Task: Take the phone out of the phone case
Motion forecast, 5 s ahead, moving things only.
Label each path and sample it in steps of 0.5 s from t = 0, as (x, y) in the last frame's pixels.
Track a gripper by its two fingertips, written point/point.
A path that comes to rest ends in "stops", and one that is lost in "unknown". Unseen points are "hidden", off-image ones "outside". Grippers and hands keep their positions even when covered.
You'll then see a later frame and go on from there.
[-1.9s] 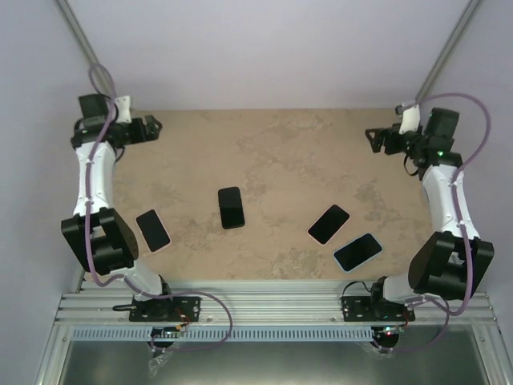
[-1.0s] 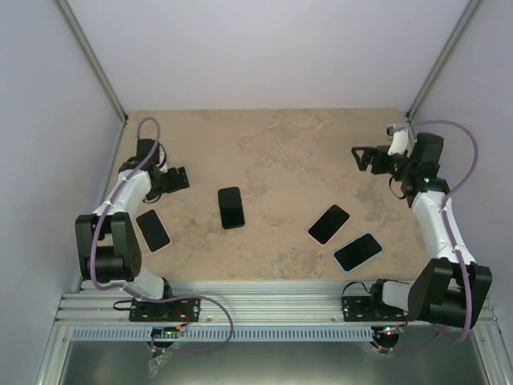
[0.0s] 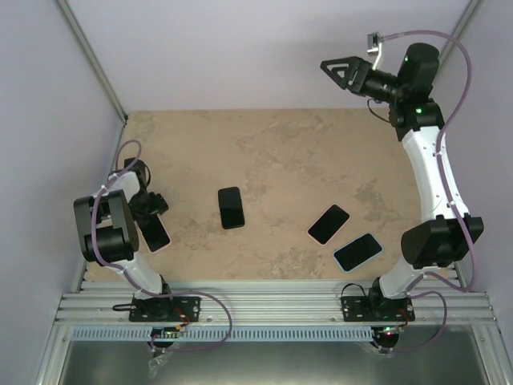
pink phone case: (153, 230) (162, 231) (168, 231) (168, 232) (168, 232) (168, 232) (168, 232) (170, 231) (177, 219) (198, 187) (222, 160)
black phone with purple rim: (153, 230) (162, 231) (168, 231) (168, 232) (168, 232) (168, 232) (168, 232) (170, 231) (177, 219) (198, 187) (222, 160)
robot's left gripper: (135, 227)/(161, 214) (157, 218)/(183, 210) (179, 211)/(197, 210) (174, 198)/(197, 212) (160, 215)/(173, 237) (161, 219)/(172, 241) (163, 221)/(174, 242) (163, 225)/(173, 241) (165, 218)/(179, 231) (189, 180)/(206, 192) (214, 156)/(233, 166)
robot's right gripper: (322, 65)/(332, 71) (324, 60)/(331, 70) (326, 58)/(333, 68) (327, 58)/(333, 69) (329, 61)/(335, 72) (327, 70)/(334, 83) (325, 79)/(332, 92) (323, 99)/(332, 110) (335, 134)/(360, 138) (328, 129)/(351, 131) (279, 124)/(296, 127)

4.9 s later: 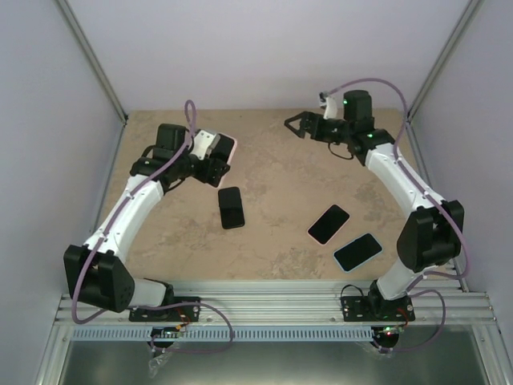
pink phone case: (220, 160) (244, 152) (260, 145) (270, 142) (279, 144) (289, 147) (293, 153) (293, 156) stops
black phone with purple rim: (220, 160) (244, 152) (260, 145) (270, 142) (279, 144) (289, 147) (293, 153) (293, 156) stops
robot's left gripper: (210, 158)/(229, 168) (238, 146)/(257, 156) (248, 137)/(268, 147) (256, 140)/(276, 152) (260, 141)/(280, 162) (243, 173)/(259, 199) (257, 173)/(267, 199) (260, 170)/(267, 187) (262, 176)/(267, 192) stops
robot's right gripper: (286, 123)/(303, 127) (256, 130)/(271, 130) (260, 133)/(268, 135) (268, 135)/(270, 135) (290, 121)/(291, 122) (294, 132)/(294, 131) (295, 147)/(294, 145) (295, 153)/(294, 151) stops

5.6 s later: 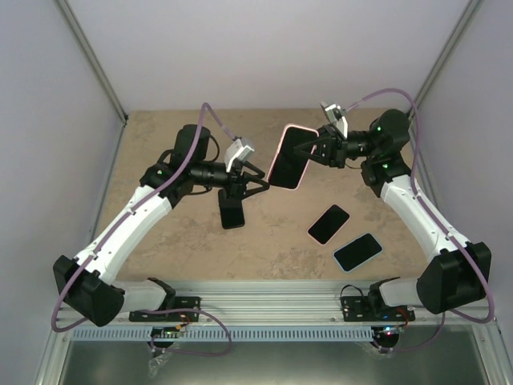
pink phone case: (293, 156) (292, 156) (290, 157) (286, 158) (286, 154) (287, 149) (286, 152) (286, 162) (284, 169) (282, 174) (281, 174)
black phone with purple rim: (293, 156) (292, 156) (290, 157) (286, 158) (286, 154) (287, 149) (286, 152) (286, 162) (284, 169) (282, 174) (281, 174)
robot's left gripper: (264, 175)/(268, 186) (263, 173)/(268, 182) (266, 178)/(268, 183) (266, 185)/(266, 186) (265, 176)/(266, 176) (267, 173)/(267, 173) (267, 174)/(267, 174) (266, 174)/(268, 177) (268, 177)/(269, 180) (272, 180)/(272, 182) (273, 179)/(273, 179)
robot's right gripper: (294, 150)/(293, 148) (294, 149)/(293, 147) (289, 153)/(288, 151) (285, 153)/(284, 152) (290, 147)/(290, 146) (291, 147)/(291, 147) (290, 150)/(290, 149) (290, 159)/(289, 158) (286, 170)/(285, 169) (284, 175)/(283, 174) (282, 172)/(282, 172)

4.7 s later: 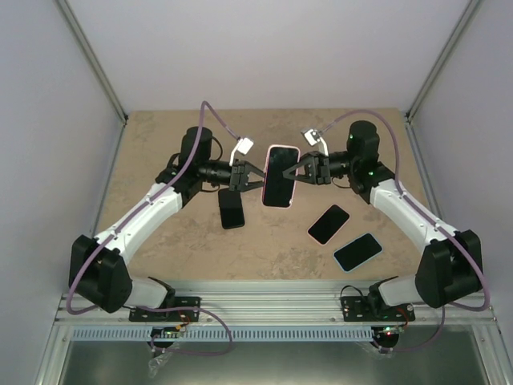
pink phone case: (281, 176) (279, 167) (275, 153) (265, 151) (256, 150) (253, 154) stops
black phone with purple rim: (281, 176) (279, 167) (275, 153) (265, 151) (256, 150) (253, 153) stops
robot's left gripper: (273, 181)/(273, 181) (273, 170)/(273, 171) (267, 159)/(268, 159) (258, 156)/(259, 155) (251, 157)/(252, 156) (249, 160)/(250, 159) (249, 160)/(250, 159) (249, 161)/(250, 159) (249, 160)/(249, 158) (249, 159)/(250, 157) (249, 163)/(250, 162)
robot's right gripper: (282, 175)/(281, 174) (279, 169)/(277, 166) (287, 144)/(294, 138) (281, 146)/(299, 128) (261, 169)/(278, 142) (250, 174)/(261, 153) (252, 168)/(261, 153) (253, 170)/(263, 153) (255, 166)/(261, 155) (258, 161)/(259, 160) (259, 165)/(260, 163)

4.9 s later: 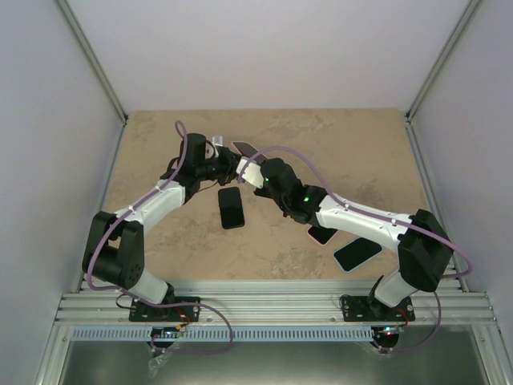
pink phone case: (253, 158) (252, 158) (251, 159) (250, 159) (249, 158) (254, 153) (253, 161) (251, 163) (249, 173) stops
black phone with purple rim: (254, 156) (258, 151) (262, 146) (272, 143) (286, 140) (288, 147) (285, 155) (280, 157) (280, 164) (280, 170) (280, 173)
robot's left gripper: (249, 162)/(250, 161) (250, 164)/(251, 162) (252, 163)/(252, 162) (239, 167)/(240, 165) (243, 165)/(244, 164) (247, 158)/(249, 158) (248, 167)/(249, 166) (244, 167)/(245, 166) (243, 178)/(245, 177) stops
robot's right gripper: (259, 164)/(260, 162) (262, 165)/(263, 163) (267, 161)/(268, 159) (287, 141)/(289, 139) (292, 148)/(294, 146) (290, 152)/(291, 151) (283, 161)/(284, 159) (278, 164)/(279, 162) (279, 173)/(280, 172) (277, 182)/(280, 179) (269, 191)/(278, 183)

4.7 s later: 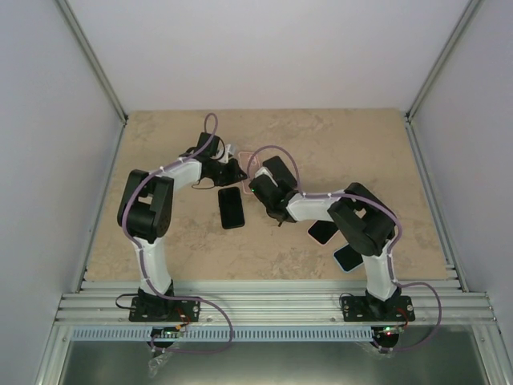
pink phone case: (251, 172) (252, 174) (253, 178) (254, 181) (256, 178) (256, 179) (255, 183) stops
black phone with purple rim: (280, 173) (280, 173) (280, 174) (281, 174) (279, 174) (276, 176) (276, 183) (276, 187) stops
robot's left gripper: (244, 178)/(246, 177) (245, 178)/(246, 178) (246, 182)/(248, 181) (248, 186)/(249, 185) (250, 181)/(251, 181) (249, 184)/(251, 184) (248, 191)/(249, 191) (247, 192)/(254, 189) (232, 185)/(252, 182) (204, 195)/(231, 193) (203, 207)/(230, 206)
robot's right gripper: (276, 187)/(280, 184) (268, 186)/(282, 174) (279, 168)/(298, 161) (278, 172)/(296, 170) (274, 177)/(290, 177) (273, 187)/(288, 185) (274, 200)/(288, 196) (276, 199)/(290, 197) (281, 200)/(297, 198) (287, 181)/(306, 175) (289, 171)/(309, 164)

